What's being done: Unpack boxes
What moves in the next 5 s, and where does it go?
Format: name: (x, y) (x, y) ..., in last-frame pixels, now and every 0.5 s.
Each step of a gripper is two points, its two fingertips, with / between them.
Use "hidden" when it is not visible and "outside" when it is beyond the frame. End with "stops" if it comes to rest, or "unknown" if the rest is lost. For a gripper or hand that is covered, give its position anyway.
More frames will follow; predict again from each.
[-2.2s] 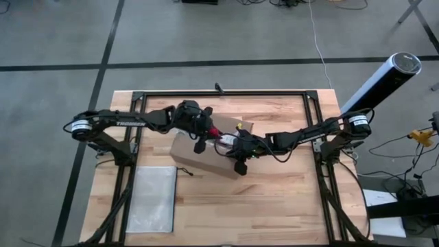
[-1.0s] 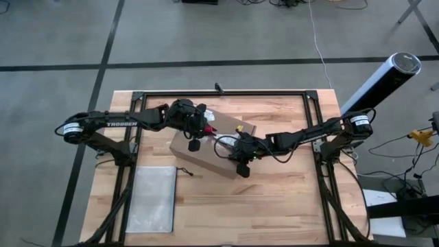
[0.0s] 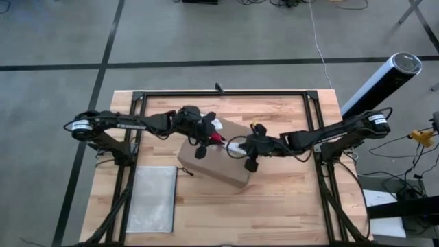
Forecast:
taped cardboard box: (219, 150) (222, 154) (225, 157) (227, 160) (227, 160) (227, 160) (227, 160) (225, 160) (225, 160) stops
red box cutter: (215, 138) (216, 141) (216, 143) (216, 145) (214, 144) (212, 144) (211, 143) (207, 138) (204, 136) stops
robot's left gripper: (225, 142)/(225, 143) (231, 148)/(231, 150) (229, 147)/(228, 149) (226, 149)/(225, 151) (224, 149)/(224, 151) (223, 147)/(222, 148) (220, 146)/(219, 148) (214, 140)/(213, 141) (212, 138)/(212, 139) stops
robot's right gripper: (239, 147)/(239, 147) (237, 144)/(237, 144) (236, 147)/(236, 147) (237, 148)/(237, 148) (237, 148)/(237, 148) (237, 149)/(237, 149) (237, 150)/(237, 150) (237, 151)/(237, 151) (237, 152)/(237, 152) (236, 152)/(236, 152) (232, 153)/(232, 153)

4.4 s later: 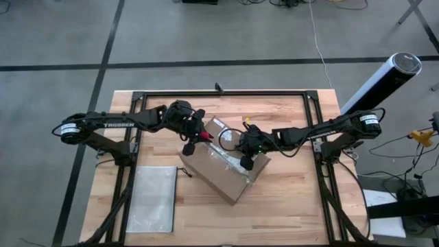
taped cardboard box: (224, 160) (222, 159) (220, 158) (220, 158) (223, 157) (226, 154) (228, 150) (229, 148) stops
robot's left gripper: (212, 137)/(211, 138) (211, 135)/(211, 136) (211, 135)/(211, 136) (212, 135)/(211, 136) (212, 135)/(212, 136) (212, 137)/(211, 139) (212, 143)/(212, 145) stops
robot's right gripper: (236, 152)/(236, 152) (235, 152)/(235, 152) (227, 165)/(227, 165) (234, 185)/(234, 185) (240, 180)/(240, 180) (251, 167)/(251, 167) (253, 150)/(253, 150) (255, 136)/(255, 136) (239, 140)/(239, 140) (224, 146)/(224, 146) (224, 148)/(224, 148)

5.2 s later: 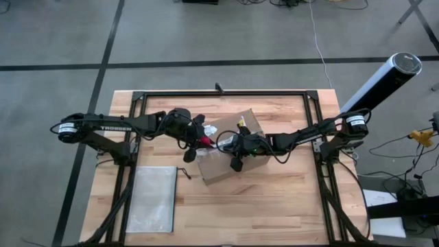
robot's left gripper: (213, 144)/(213, 146) (212, 144)/(212, 146) (212, 142)/(212, 144) (211, 142)/(211, 143) (209, 140)/(209, 141) (209, 139)/(210, 141) (208, 141)/(209, 142) stops

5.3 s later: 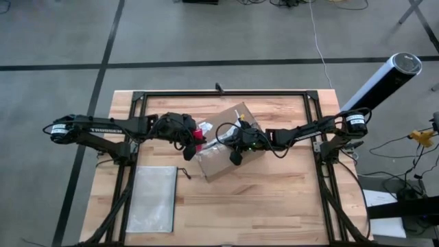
red box cutter: (198, 138) (198, 137) (198, 137) (197, 137) (197, 138) (196, 137) (195, 136) (191, 135) (185, 133) stops
robot's left gripper: (205, 140)/(206, 142) (206, 138)/(206, 140) (206, 138)/(206, 140) (205, 140)/(205, 141) (205, 141)/(205, 142) (204, 142)/(204, 143) (203, 139)/(204, 141) (205, 137)/(205, 138) (197, 135)/(197, 136) stops
robot's right gripper: (225, 143)/(225, 143) (225, 143)/(225, 143) (225, 143)/(225, 143) (225, 143)/(225, 143) (225, 144)/(225, 144) (225, 144)/(225, 144) (224, 144)/(224, 144) (222, 143)/(222, 143) (223, 138)/(223, 138) (224, 135)/(224, 135) (224, 133)/(224, 133)

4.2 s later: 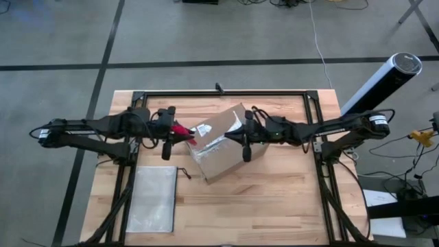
red box cutter: (183, 132) (186, 134) (189, 136) (191, 137) (192, 135) (194, 136) (196, 136) (197, 136) stops
robot's left gripper: (195, 135)/(195, 136) (195, 135)/(195, 137) (199, 139)/(199, 140) (202, 139)/(202, 141) (205, 136)/(205, 138) (206, 137)/(206, 139) (207, 136)/(207, 138) (210, 137)/(210, 139) stops
robot's right gripper: (224, 136)/(224, 136) (225, 134)/(225, 134) (224, 132)/(224, 132) (224, 132)/(224, 132) (223, 133)/(223, 133) (220, 132)/(220, 132) (220, 128)/(220, 128) stops

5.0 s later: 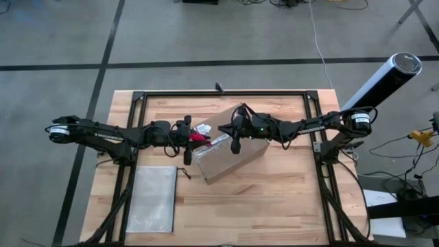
robot's right gripper: (218, 129)/(218, 129) (218, 129)/(218, 129) (218, 129)/(218, 129) (218, 128)/(218, 128) (218, 128)/(218, 128) (218, 128)/(218, 128) (218, 128)/(218, 128) (218, 128)/(218, 128) (214, 131)/(214, 131) (212, 137)/(212, 132) (213, 141)/(212, 132)

